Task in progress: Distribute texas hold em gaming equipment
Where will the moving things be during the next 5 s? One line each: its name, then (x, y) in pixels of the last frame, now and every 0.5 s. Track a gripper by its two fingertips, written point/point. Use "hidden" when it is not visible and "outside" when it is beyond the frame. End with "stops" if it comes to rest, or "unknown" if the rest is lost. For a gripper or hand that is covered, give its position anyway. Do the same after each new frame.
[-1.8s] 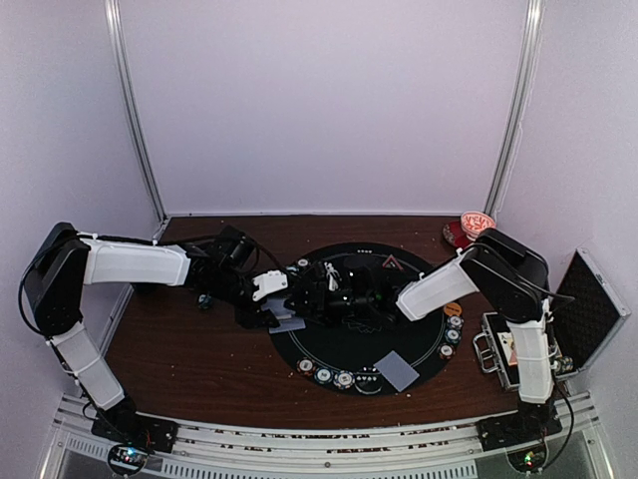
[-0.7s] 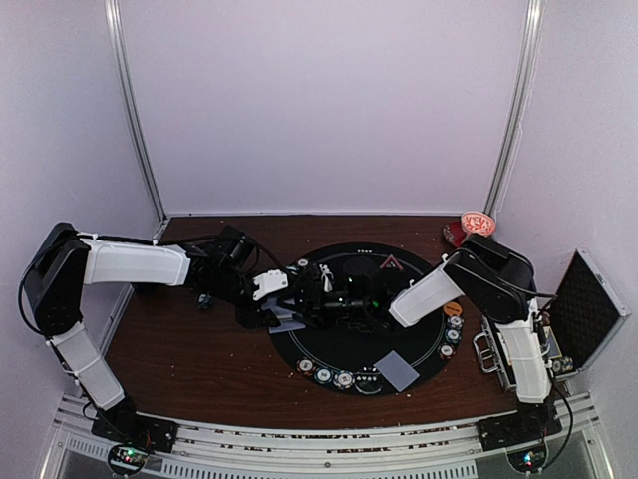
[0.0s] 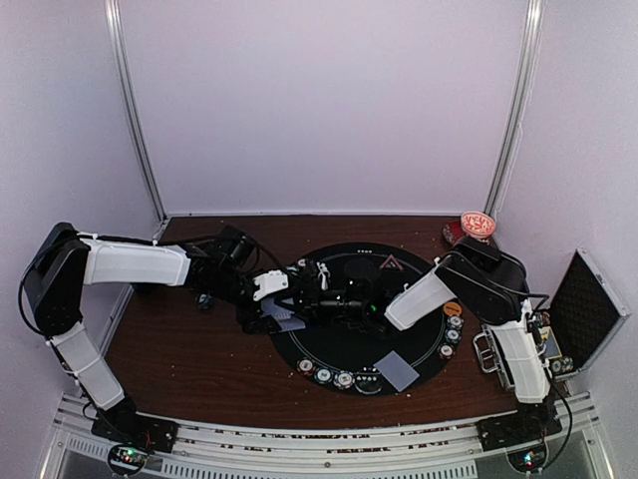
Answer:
right gripper: (274, 300)/(291, 315) (274, 301)/(291, 316) (277, 302)/(292, 316) (281, 303)/(294, 316) (285, 304)/(296, 315) (288, 304)/(298, 314) stops

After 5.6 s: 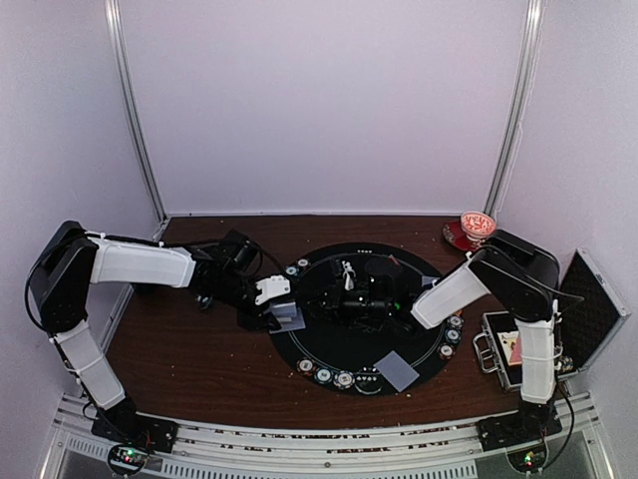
blue-backed playing card: (279, 309) (279, 310) (279, 310) (279, 310) (279, 310) (283, 311) (296, 308) (316, 297) (304, 305) (289, 314) (286, 316)
right gripper: (302, 301)/(310, 312) (297, 301)/(308, 314) (282, 301)/(298, 317) (281, 304)/(296, 317) (286, 305)/(298, 315) (292, 305)/(299, 312) (306, 301)/(308, 305) (328, 292)/(329, 295) (315, 299)/(316, 302) (299, 306)/(300, 309) (295, 307)/(296, 311)

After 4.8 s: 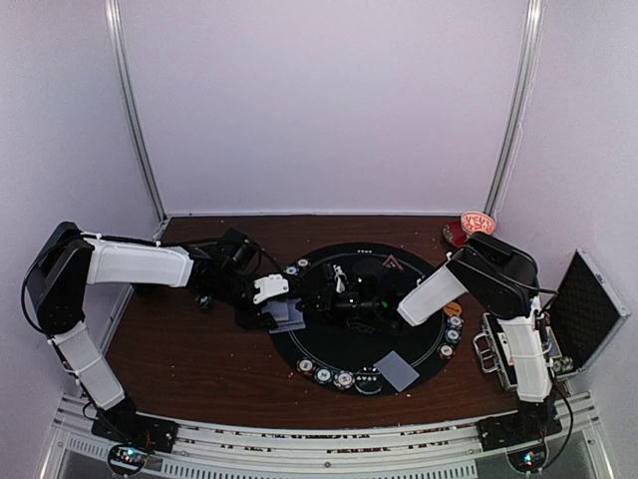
blue-backed playing card: (273, 308) (273, 308) (273, 309) (273, 309) (274, 309) (274, 309) (276, 309) (276, 309) (279, 310) (283, 310) (293, 308)
right gripper: (295, 305)/(296, 308) (294, 310)/(296, 314) (306, 296)/(311, 309) (300, 295)/(309, 311) (281, 298)/(295, 313) (278, 302)/(294, 317) (284, 302)/(298, 314) (279, 302)/(295, 315) (278, 302)/(293, 314) (286, 304)/(293, 312) (297, 301)/(301, 306)

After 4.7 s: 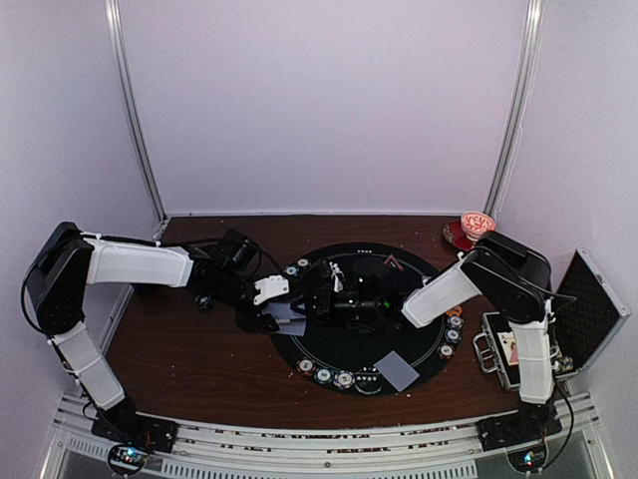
blue-backed playing card: (285, 310) (315, 297) (380, 276) (421, 274) (435, 283) (439, 282) (438, 284) (438, 285) hidden hidden hidden
right gripper: (290, 304)/(293, 310) (319, 291)/(322, 295) (385, 273)/(386, 276) (426, 271)/(427, 274) (439, 280)/(440, 283) (442, 278)/(447, 283) (446, 274)/(455, 286) (450, 264)/(463, 279) (382, 273)/(394, 289) (306, 286)/(316, 303) (285, 293)/(299, 309)

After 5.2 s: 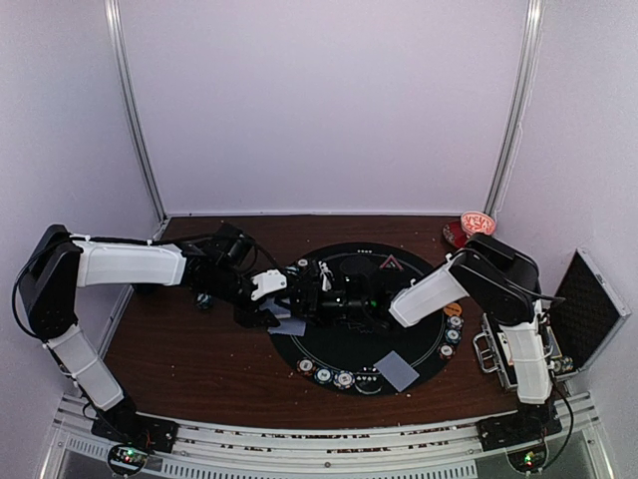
blue-backed playing card: (274, 305) (273, 305) (277, 307) (281, 308) (283, 309) (290, 312) (348, 327) (385, 341) (406, 352) (404, 360) (398, 364)
right gripper: (274, 300)/(292, 313) (268, 299)/(289, 313) (276, 301)/(289, 311) (283, 302)/(290, 308) (288, 300)/(294, 306) (296, 302)/(299, 306) (356, 321)/(358, 325) (393, 338)/(394, 342) (413, 351)/(414, 355) (411, 359)/(412, 363) (403, 361)/(405, 367)

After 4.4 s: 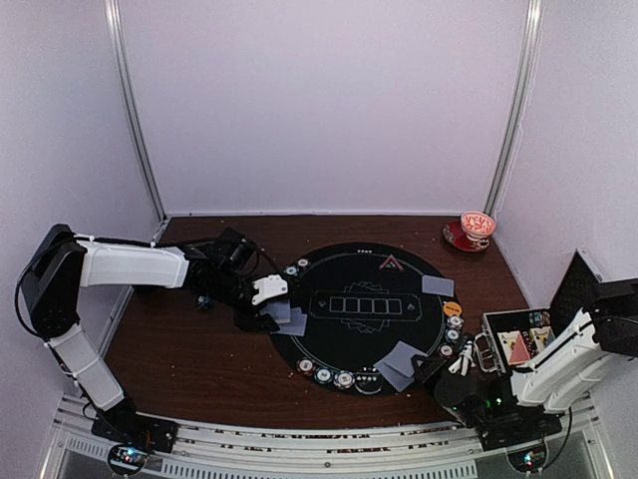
blue-backed playing card: (405, 359) (398, 363) (394, 366) stops
right gripper: (412, 358)/(413, 362) (404, 361)/(406, 367) (401, 362)/(405, 372) (411, 358)/(415, 375) (395, 332)/(391, 355) (338, 313)/(342, 331) (295, 301)/(306, 317) (278, 304)/(294, 320) (279, 305)/(295, 319) (287, 304)/(300, 315) (291, 302)/(302, 313)

